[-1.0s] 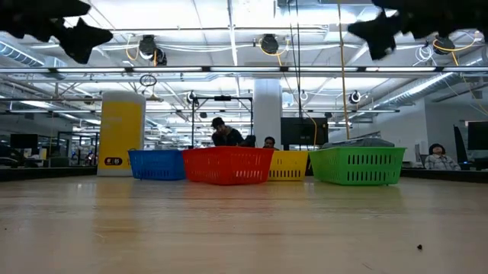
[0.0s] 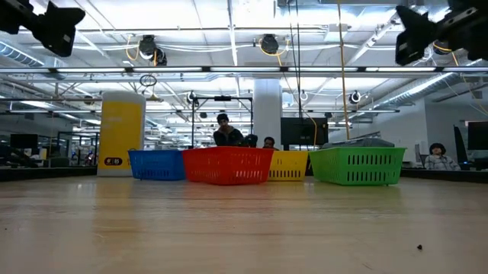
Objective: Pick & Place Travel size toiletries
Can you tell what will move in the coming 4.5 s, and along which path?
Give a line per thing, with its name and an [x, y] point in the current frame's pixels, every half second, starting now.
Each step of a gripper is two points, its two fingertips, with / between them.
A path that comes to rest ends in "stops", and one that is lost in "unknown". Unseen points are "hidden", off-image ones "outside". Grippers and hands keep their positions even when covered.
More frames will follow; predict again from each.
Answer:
robot's left gripper: [84, 11]/outside [75, 8]/outside stops
robot's right gripper: [435, 9]/[395, 35] outside/[416, 27] [463, 20]/[415, 44] stops

